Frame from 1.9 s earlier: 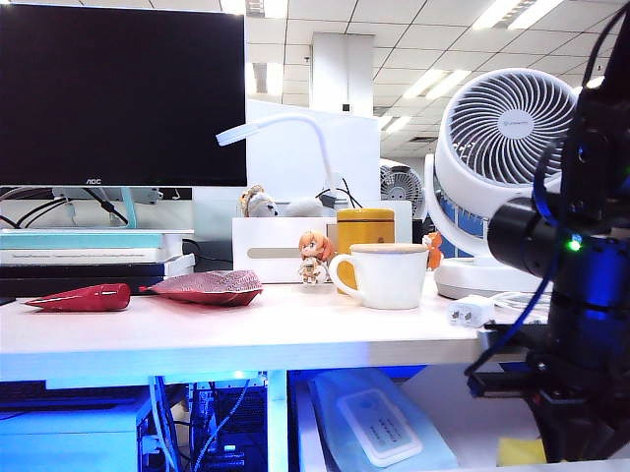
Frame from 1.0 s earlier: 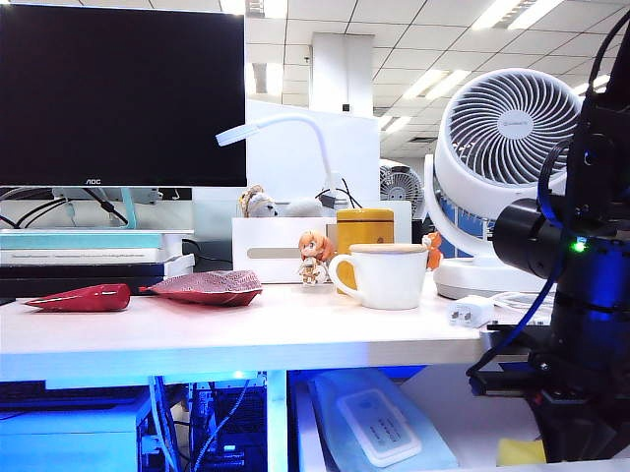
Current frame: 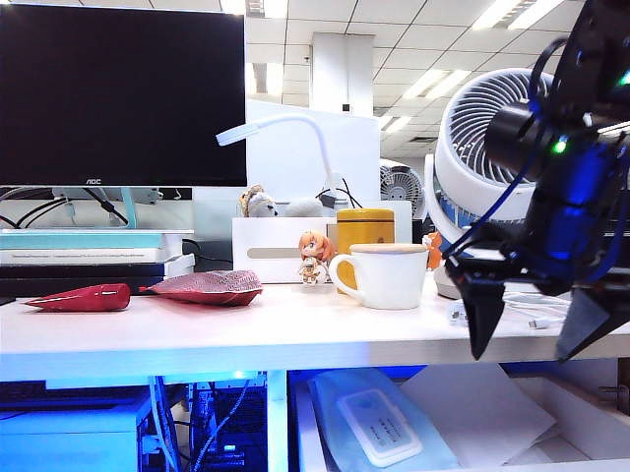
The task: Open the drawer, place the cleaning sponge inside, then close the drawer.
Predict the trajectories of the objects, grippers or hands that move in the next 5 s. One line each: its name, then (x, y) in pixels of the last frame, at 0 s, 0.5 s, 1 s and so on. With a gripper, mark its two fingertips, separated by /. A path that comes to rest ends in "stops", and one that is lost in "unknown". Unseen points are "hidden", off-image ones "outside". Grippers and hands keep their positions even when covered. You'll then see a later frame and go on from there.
white desk drawer: (471, 441) (471, 441) (471, 441) (470, 440) (470, 439) (463, 431) (459, 427) (456, 425) (454, 422) stops
robot's right gripper: (476, 358)/(560, 362) (538, 228)/(542, 228) (619, 309)/(624, 310) outside outside outside (597, 431)/(601, 431) (575, 438)/(579, 438) (543, 410)/(547, 410) (525, 390)/(528, 390) (497, 379)/(500, 379)

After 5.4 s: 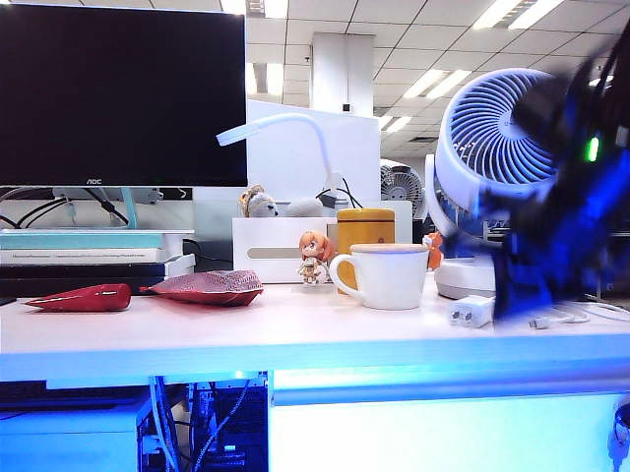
robot's left gripper: outside outside outside (1, 11)/(1, 11) outside outside outside stops
robot's right gripper: (495, 333)/(498, 334) (549, 60)/(552, 61) outside outside outside outside outside outside outside outside outside

